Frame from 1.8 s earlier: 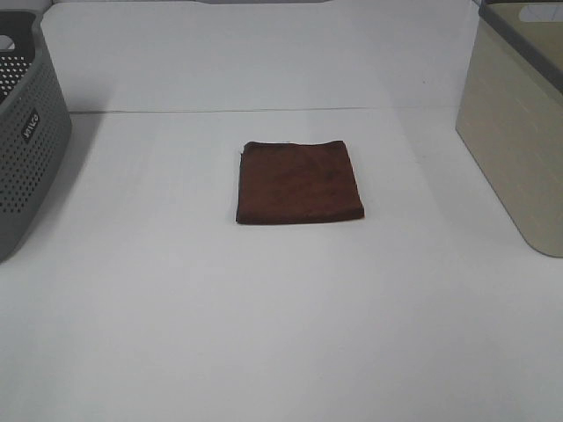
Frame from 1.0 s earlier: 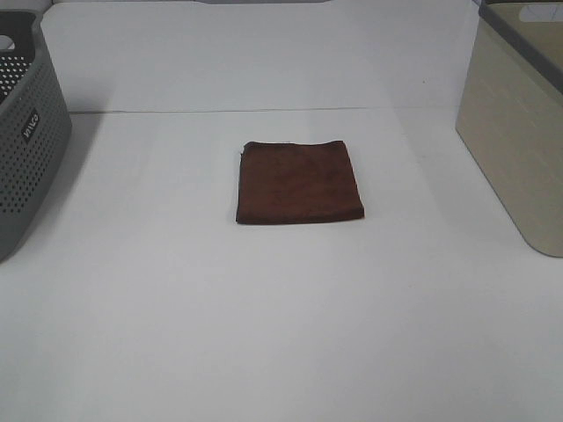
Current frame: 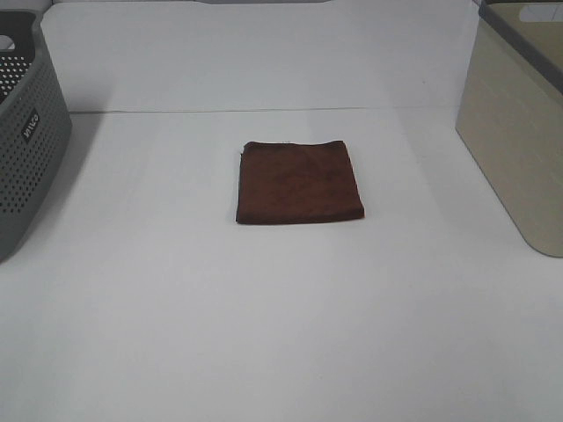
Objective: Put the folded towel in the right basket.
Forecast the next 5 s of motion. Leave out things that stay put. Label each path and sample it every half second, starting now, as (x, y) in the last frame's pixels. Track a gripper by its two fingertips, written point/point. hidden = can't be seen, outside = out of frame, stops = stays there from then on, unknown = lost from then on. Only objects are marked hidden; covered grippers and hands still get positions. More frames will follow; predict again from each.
black robot gripper: outside outside outside outside outside outside outside (406, 97)/(470, 101) (358, 128)/(414, 135) (344, 149)/(393, 160) (330, 170)/(371, 186)

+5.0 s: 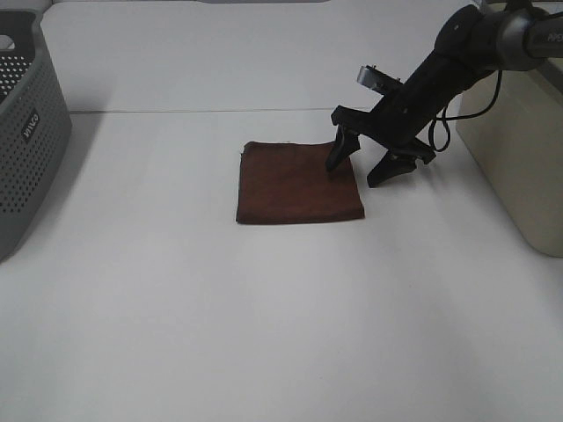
folded brown towel: (299, 183) (308, 174) (316, 166) (330, 153) (412, 79) (496, 31) (541, 30) hidden hidden hidden hidden
black robot gripper: (330, 170)/(371, 186) (333, 156)/(364, 165) (337, 142)/(356, 144) (346, 124)/(354, 119) (426, 39)/(433, 35) outside outside outside outside outside outside

